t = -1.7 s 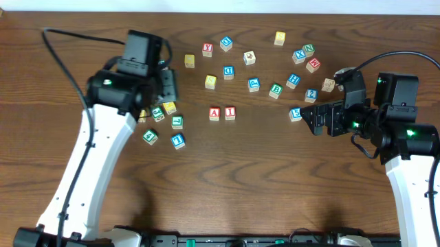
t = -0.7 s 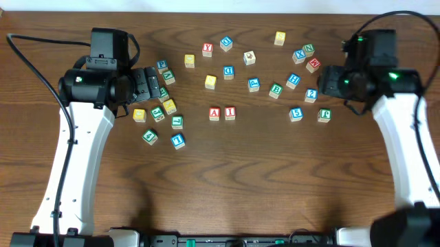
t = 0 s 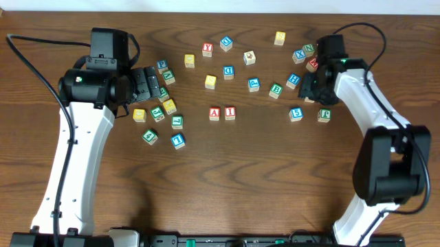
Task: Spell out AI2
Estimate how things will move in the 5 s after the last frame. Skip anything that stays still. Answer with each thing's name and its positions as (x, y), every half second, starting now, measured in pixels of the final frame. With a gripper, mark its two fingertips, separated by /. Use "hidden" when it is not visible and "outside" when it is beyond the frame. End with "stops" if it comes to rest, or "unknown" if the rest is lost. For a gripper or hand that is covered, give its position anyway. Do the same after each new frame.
blue 2 block: (311, 95) (310, 96) (309, 96) hidden hidden (286, 102) hidden hidden hidden hidden (248, 113)
robot's right gripper: (303, 92)/(320, 97) (303, 95)/(318, 98) (306, 93)/(317, 95) (308, 95)/(314, 96) (311, 96)/(316, 97) (299, 93)/(305, 94) (262, 108)/(267, 108) (245, 116)/(251, 115) (245, 115)/(252, 114) (242, 117)/(253, 116) (256, 108)/(265, 108)

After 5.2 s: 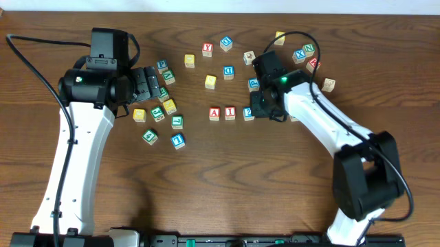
blue 2 block: (248, 113) (248, 113) (248, 113) (245, 114) (241, 114) (238, 115) (234, 115) (234, 115) (234, 115) hidden hidden
robot's right gripper: (259, 111)/(266, 111) (258, 115)/(266, 115) (257, 113)/(264, 113) (253, 114)/(260, 114) (247, 114)/(254, 114) (245, 113)/(253, 113) (242, 114)/(249, 114) (244, 100)/(252, 100) (238, 104)/(238, 104) (233, 116)/(233, 116) (234, 123)/(234, 123)

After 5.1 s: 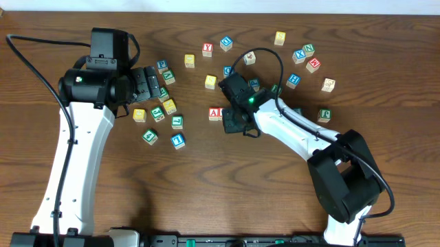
robot's right gripper: (235, 124)/(235, 124) (236, 123)/(236, 123) (235, 122)/(235, 122) (234, 121)/(234, 121) (233, 119)/(233, 119) (240, 99)/(240, 99) (239, 96)/(239, 96) (238, 99)/(238, 99) stops

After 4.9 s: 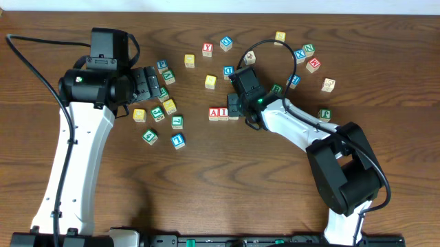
robot's right gripper: (237, 102)/(238, 102) (236, 100)/(236, 100) (234, 101)/(234, 101) (232, 103)/(233, 103) (232, 103)/(232, 103) (232, 104)/(232, 104) (230, 100)/(233, 99) (244, 105)/(246, 105) (253, 96)/(255, 97) (260, 89)/(278, 88) (275, 112)/(313, 108)

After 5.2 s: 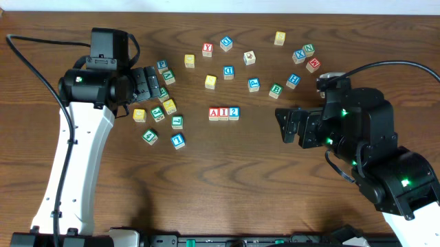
robot's left gripper: (115, 90)/(152, 82) (115, 90)/(152, 82) (115, 90)/(152, 83) (115, 90)/(152, 83) (115, 90)/(152, 83) (115, 90)/(152, 83) (115, 90)/(152, 83) (113, 95)/(151, 87) (102, 110)/(142, 104) (105, 137)/(142, 131) (107, 143)/(143, 137)
robot's right gripper: (278, 112)/(316, 108) (306, 87)/(347, 90) (327, 107)/(367, 108) (318, 134)/(356, 133) (313, 141)/(350, 139) stops

